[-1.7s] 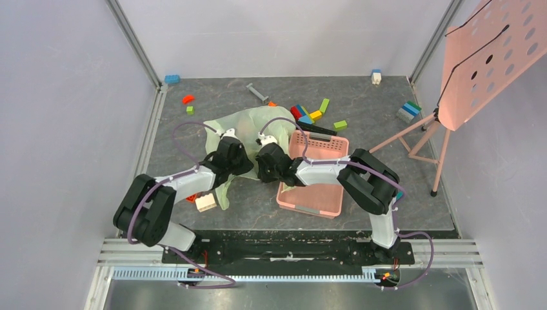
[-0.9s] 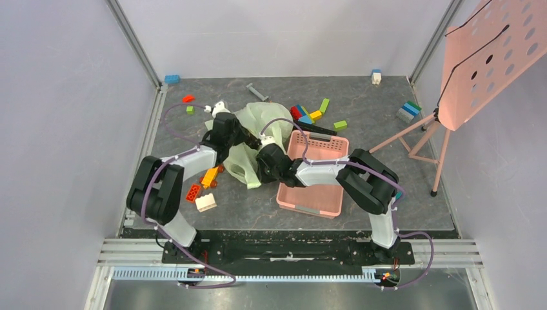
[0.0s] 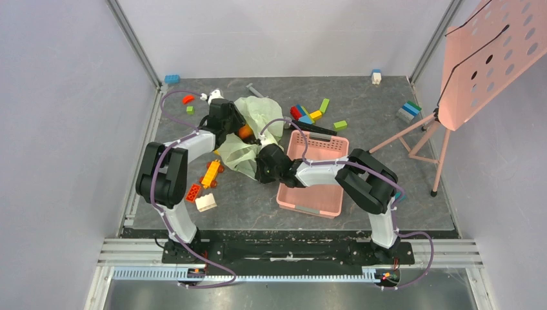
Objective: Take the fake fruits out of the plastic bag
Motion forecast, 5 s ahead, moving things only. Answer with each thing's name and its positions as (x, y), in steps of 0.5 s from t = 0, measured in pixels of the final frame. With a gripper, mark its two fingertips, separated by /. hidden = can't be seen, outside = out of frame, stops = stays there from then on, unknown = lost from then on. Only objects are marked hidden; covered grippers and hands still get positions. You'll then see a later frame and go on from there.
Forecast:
pale green plastic bag: (252, 137) (251, 137) (251, 137) (251, 138) (252, 139) (254, 139) (255, 139) (255, 142) (255, 146) stops
orange and green mango: (247, 132) (248, 132) (248, 132) (249, 134) (252, 136) (253, 137) (255, 139) hidden hidden (253, 146) hidden
pink plastic basket: (313, 174) (313, 174) (313, 174) (313, 174) (314, 174) (318, 175) (322, 175) stops
robot's left gripper: (236, 123)/(244, 118) (240, 122)/(250, 118) (239, 126)/(251, 120) (242, 130)/(258, 123) (251, 131)/(261, 126) (250, 129)/(259, 125) (249, 126)/(259, 122) (253, 140)/(264, 138) (241, 154)/(250, 153) stops
robot's right gripper: (256, 177)/(256, 177) (255, 177)/(256, 177) (255, 177)/(255, 177) (254, 178)/(255, 177) (254, 178)/(254, 178) (259, 180)/(259, 180) (266, 173)/(269, 172) (267, 169)/(279, 164) (272, 162)/(280, 159) (265, 165)/(280, 160) (269, 161)/(283, 155)

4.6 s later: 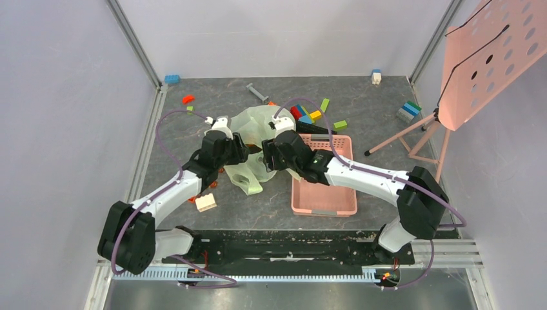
pale green plastic bag: (257, 146) (257, 147) (257, 148) (257, 148) (249, 156) (247, 160) (247, 161) stops
orange and green mango: (253, 146) hidden hidden hidden (254, 147) (255, 153) (256, 155) (257, 157) stops
robot's left gripper: (238, 151)/(249, 150) (238, 152)/(249, 151) (239, 153)/(249, 152) (240, 153)/(250, 152) (239, 150)/(250, 151) (246, 155)/(256, 156) (258, 173)/(266, 175) (255, 187)/(261, 188) (248, 165)/(261, 165) (211, 162)/(235, 157) (194, 191)/(218, 183)
robot's right gripper: (264, 160)/(279, 155) (270, 162)/(285, 156) (279, 167)/(291, 162) (283, 167)/(284, 167) (256, 150)/(256, 150) (250, 156)/(250, 156) (270, 166)/(270, 166) stops

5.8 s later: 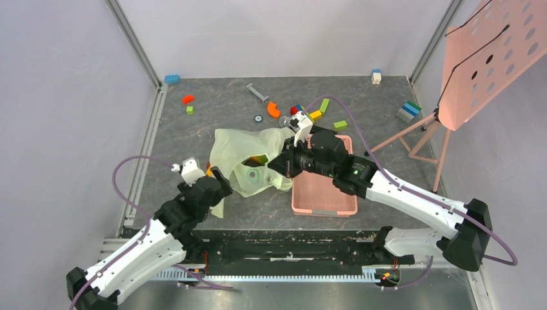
pale green plastic bag: (251, 163) (251, 163) (251, 162) (260, 159) (264, 158) (261, 158) (256, 159) (253, 161) stops
robot's left gripper: (205, 191)/(226, 181) (208, 194)/(230, 185) (219, 181)/(219, 181) (218, 132)/(218, 132) (227, 139)/(227, 139) (222, 146)/(222, 146) (213, 159)/(213, 159) (217, 165)/(217, 165) (221, 169)/(221, 169) stops
robot's right gripper: (268, 164)/(268, 164) (267, 164)/(268, 164) (269, 163)/(270, 163) (283, 161)/(290, 157) (293, 130)/(304, 124) (267, 171)/(269, 169) (274, 169)/(275, 167) (273, 182)/(277, 179) (254, 169)/(266, 158) (254, 166)/(260, 150) (256, 153)/(257, 137)

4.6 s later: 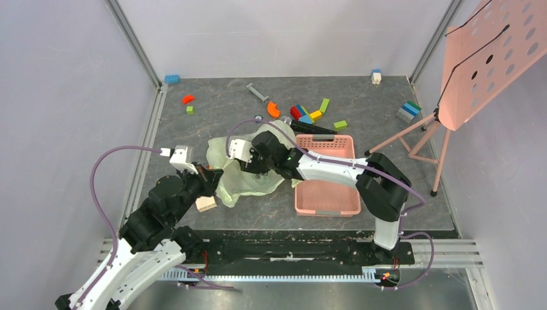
pale green plastic bag: (252, 161) (250, 161) (247, 161) (247, 160) (254, 162) (257, 169) (257, 174) (257, 175) (258, 177) (261, 181) (261, 183)
orange and green mango: hidden hidden hidden hidden (250, 156) (252, 178) (252, 188) (255, 185) (255, 189) (257, 206) (267, 233)
robot's right gripper: (256, 163)/(260, 147) (256, 154)/(256, 137) (255, 163)/(254, 146) (254, 161)/(254, 146) (248, 160)/(249, 144) (252, 189)/(249, 173) (249, 192)/(249, 177) (257, 199)/(257, 183) (253, 195)/(251, 178) (255, 217)/(249, 201) (265, 240)/(260, 225)

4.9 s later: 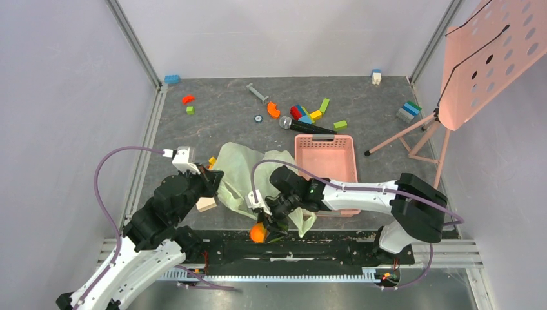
pale green plastic bag: (261, 183) (260, 181) (259, 180) (259, 182) (259, 182) (259, 182) (259, 182) (259, 182) (259, 182) (257, 179) (252, 170)
orange and green mango: (267, 232) (272, 245) (274, 254) (274, 169) (305, 152) (322, 163) (326, 166) (326, 166) (326, 166) (326, 166) hidden
robot's right gripper: (264, 240)/(258, 225) (272, 238)/(271, 222) (267, 264)/(263, 245) (258, 179)/(270, 161) (319, 142)/(334, 136) (318, 163)/(332, 158) (316, 160)/(338, 153) (291, 144)/(312, 127) (265, 196)/(279, 169) (267, 179)/(277, 164) (277, 151)/(282, 146)

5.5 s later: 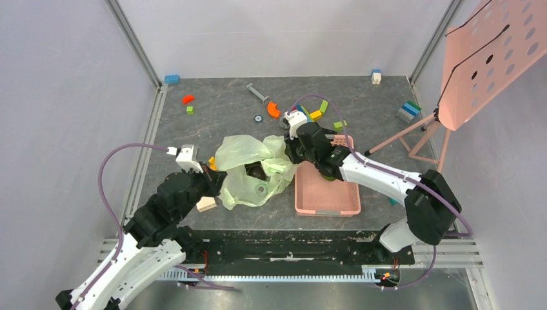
robot's left gripper: (226, 172)/(226, 172) (220, 177)/(238, 177) (209, 189)/(232, 185) (215, 198)/(219, 197) (225, 181)/(225, 181) (229, 170)/(229, 170) (231, 168)/(231, 168) (235, 167)/(235, 167) (236, 170)/(236, 170) (231, 170)/(231, 170) (232, 173)/(232, 173)
robot's right gripper: (286, 151)/(288, 149) (286, 147)/(289, 146) (286, 147)/(288, 146) (286, 147)/(288, 146) (287, 149)/(295, 143) (280, 144)/(288, 136) (266, 168)/(267, 166) (262, 152)/(263, 151) (256, 149)/(259, 144) (257, 164)/(258, 163) (269, 180)/(270, 179)

